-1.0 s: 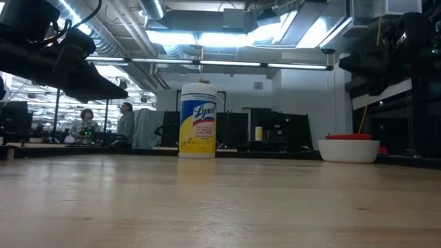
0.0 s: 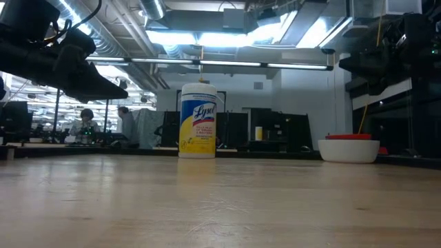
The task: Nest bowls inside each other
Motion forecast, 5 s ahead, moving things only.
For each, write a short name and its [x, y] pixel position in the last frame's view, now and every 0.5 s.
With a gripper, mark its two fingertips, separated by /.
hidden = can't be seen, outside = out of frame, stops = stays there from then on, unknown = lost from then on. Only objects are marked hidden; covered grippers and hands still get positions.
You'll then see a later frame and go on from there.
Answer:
robot's left gripper: [127, 97]/[126, 96] [123, 65]/[122, 64] [120, 48]/[120, 46] [120, 48]/[120, 46] [120, 51]/[120, 49] [122, 55]/[122, 54] [122, 58]/[122, 57] [120, 61]/[120, 60] [111, 56]/[109, 54] stops

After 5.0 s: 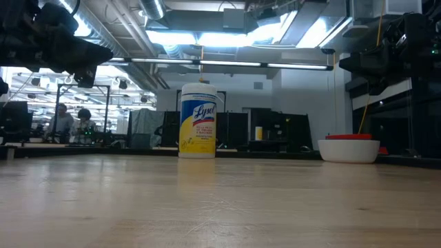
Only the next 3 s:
robot's right gripper: [340, 64]/[339, 65] [340, 64]/[339, 65] [340, 64]/[339, 65] [359, 50]/[357, 51] stops

